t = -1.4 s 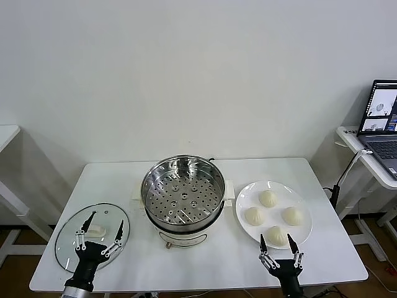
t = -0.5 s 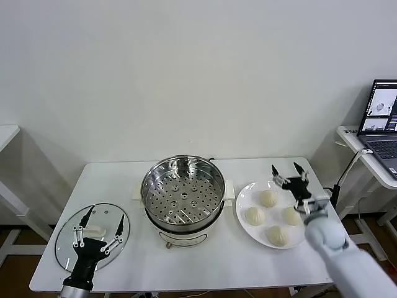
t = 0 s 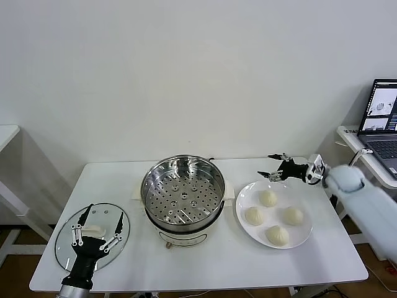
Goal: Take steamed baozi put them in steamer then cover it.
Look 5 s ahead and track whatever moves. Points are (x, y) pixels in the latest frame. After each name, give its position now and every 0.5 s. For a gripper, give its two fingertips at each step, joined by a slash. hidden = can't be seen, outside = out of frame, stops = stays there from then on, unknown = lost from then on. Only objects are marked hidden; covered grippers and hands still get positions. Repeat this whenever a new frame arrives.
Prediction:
white steamed bun: (268, 199) (268, 199) (268, 199) (268, 198) (263, 190) (238, 157) (203, 159) (189, 171) (186, 174) (184, 176) (182, 177)
robot's right gripper: (267, 163)/(261, 182) (273, 181)/(277, 200) (270, 186)/(276, 205) (266, 189)/(271, 207) (263, 180)/(270, 195) (222, 146)/(236, 159) (186, 161)/(204, 167) (179, 173)/(197, 176) (174, 177)/(195, 180) (184, 161)/(206, 172) (239, 165)/(252, 183)

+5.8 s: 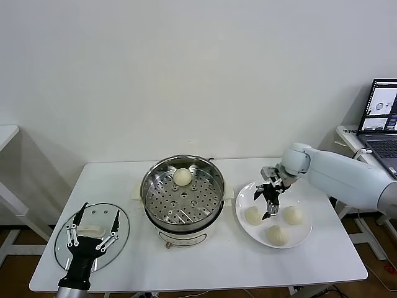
white steamed bun: (255, 215) (255, 215) (254, 204) (236, 173) (192, 175) (170, 190) (164, 199) stops
robot's right gripper: (254, 202)/(262, 222) (252, 207)/(259, 225) (254, 192)/(262, 208) (220, 159)/(230, 174) (180, 173)/(190, 188) (163, 187)/(172, 202) (158, 190)/(168, 209) (180, 174)/(192, 195) (254, 179)/(266, 200) (276, 213)/(289, 235) (277, 223)/(290, 244)

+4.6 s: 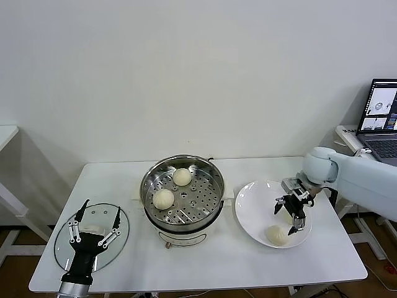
white steamed bun: (277, 235) (277, 235) (277, 235) (275, 225) (246, 186) (211, 188) (193, 201) (190, 209) stops
robot's right gripper: (277, 216)/(290, 238) (276, 223)/(289, 245) (274, 225)/(285, 244) (272, 216)/(281, 231) (234, 171)/(249, 184) (193, 185)/(213, 188) (182, 204)/(203, 201) (181, 213)/(201, 208) (177, 209)/(202, 203) (205, 163)/(228, 174) (272, 168)/(283, 187)

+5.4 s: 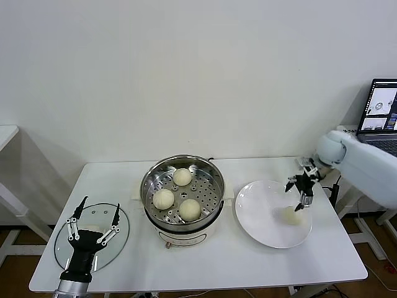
white steamed bun: (292, 215) (292, 215) (270, 198) (248, 181) (228, 169) (218, 176) (208, 183) (202, 188) stops
robot's left gripper: (86, 199)/(120, 207) (86, 200)/(119, 207) (87, 199)/(120, 206) (88, 196)/(122, 204) (89, 195)/(122, 203) (86, 195)/(120, 202) (85, 195)/(119, 202) (84, 195)/(118, 202) (80, 191)/(114, 198) (82, 187)/(112, 196) (86, 202)/(106, 215)
robot's right gripper: (288, 193)/(296, 213) (289, 204)/(297, 224) (288, 201)/(294, 217) (262, 166)/(271, 182) (216, 165)/(226, 180) (200, 174)/(211, 188) (199, 177)/(210, 192) (197, 175)/(210, 192) (189, 158)/(200, 179) (216, 99)/(202, 120) (279, 128)/(255, 136)

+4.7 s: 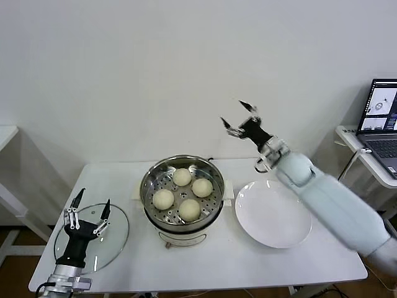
glass lid with white handle: (92, 238) (92, 238) (92, 238) (92, 238) (92, 238) (92, 238) (92, 238) (101, 225) (115, 204) (129, 183) (146, 177)
robot's left gripper: (84, 190)/(111, 201) (87, 212)/(103, 225) (82, 223)/(92, 237) (78, 222)/(87, 236) (81, 218)/(90, 232) (85, 213)/(93, 227) (88, 215)/(93, 224) (89, 219)/(90, 221) (69, 189)/(71, 191) (99, 150)/(102, 152) (158, 155)/(159, 158)
robot's right gripper: (247, 102)/(227, 118) (290, 146)/(266, 151) (295, 170)/(271, 173) (295, 178)/(271, 181) (293, 182)/(269, 185) stops

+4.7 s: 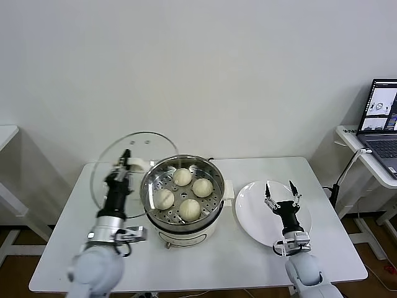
glass lid with white handle: (135, 174) (153, 179) (170, 183) (183, 187) stops
robot's left gripper: (127, 151)/(129, 153) (171, 157)/(172, 160) (185, 161)/(185, 164) (185, 164)/(185, 166) (184, 165)/(184, 167) (183, 166)/(183, 169) (180, 160)/(182, 174) (172, 163)/(178, 182) (135, 158)/(156, 176) (95, 176)/(123, 184) (83, 187)/(112, 192)
robot's right gripper: (292, 182)/(268, 184) (292, 183)/(269, 185) (292, 183)/(268, 186) (290, 183)/(267, 185) (290, 182)/(267, 185) (290, 182)/(266, 185) (289, 181)/(266, 185) (290, 180)/(266, 184) (291, 186)/(268, 187) (290, 195)/(267, 195) (289, 199)/(267, 198)

